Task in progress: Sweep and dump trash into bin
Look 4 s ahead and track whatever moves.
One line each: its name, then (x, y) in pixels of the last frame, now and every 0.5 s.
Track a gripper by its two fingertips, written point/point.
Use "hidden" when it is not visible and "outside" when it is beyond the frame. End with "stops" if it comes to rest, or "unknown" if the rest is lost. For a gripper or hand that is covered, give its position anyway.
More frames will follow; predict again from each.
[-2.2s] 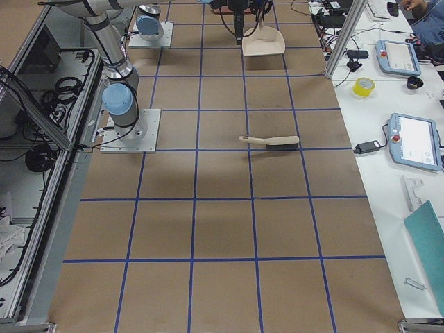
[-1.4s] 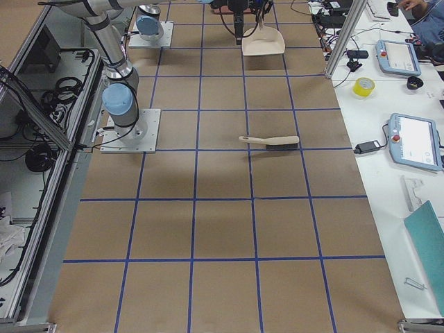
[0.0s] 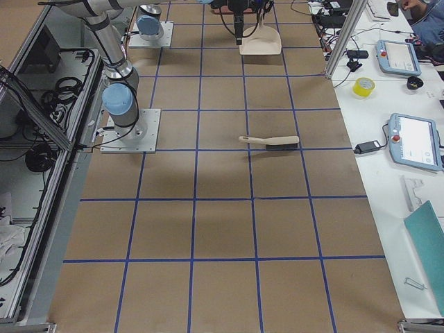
robot's left gripper: (262, 22)/(257, 22) (264, 20)/(259, 20) (264, 21)/(259, 21) (264, 21)/(258, 20) (268, 5)/(256, 7) outside outside outside outside

